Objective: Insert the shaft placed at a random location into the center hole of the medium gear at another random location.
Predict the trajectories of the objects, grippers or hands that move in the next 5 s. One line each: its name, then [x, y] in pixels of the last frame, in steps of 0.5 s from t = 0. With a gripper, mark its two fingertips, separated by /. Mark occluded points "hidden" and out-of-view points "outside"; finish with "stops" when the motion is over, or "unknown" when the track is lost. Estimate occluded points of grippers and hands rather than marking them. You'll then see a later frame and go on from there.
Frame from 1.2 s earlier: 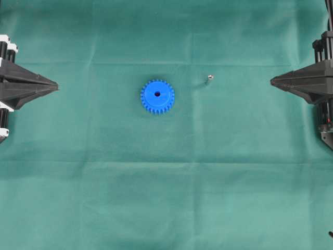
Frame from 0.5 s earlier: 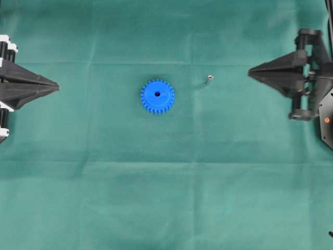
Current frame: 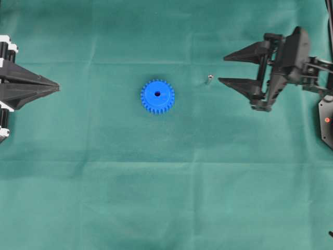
small metal shaft: [209, 80] [209, 80] [209, 79] [210, 77] [211, 72] [195, 76] [180, 79] [165, 82] [157, 86] [157, 90] [157, 92]
right gripper: [224, 59]/[218, 79] [214, 65]/[209, 85] [209, 70]/[206, 84] [208, 71]/[206, 77] [210, 66]/[207, 72] [194, 69]/[192, 76] [178, 72]/[176, 79] [163, 76]/[162, 82] [154, 80]/[153, 87] [153, 84]/[152, 91] [153, 86]/[152, 93]

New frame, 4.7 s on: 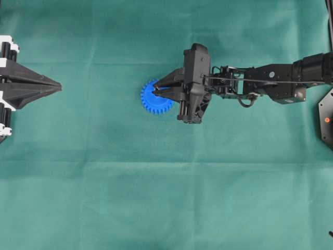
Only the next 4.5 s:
right gripper: [153, 85]/[152, 92] [153, 87]/[152, 94] [153, 88]/[152, 94] [154, 83]/[151, 100] [154, 79]/[150, 105] [154, 73]/[150, 100] [167, 74]/[163, 101] [191, 73]/[186, 101] [201, 72]/[196, 101] [201, 72]/[197, 101]

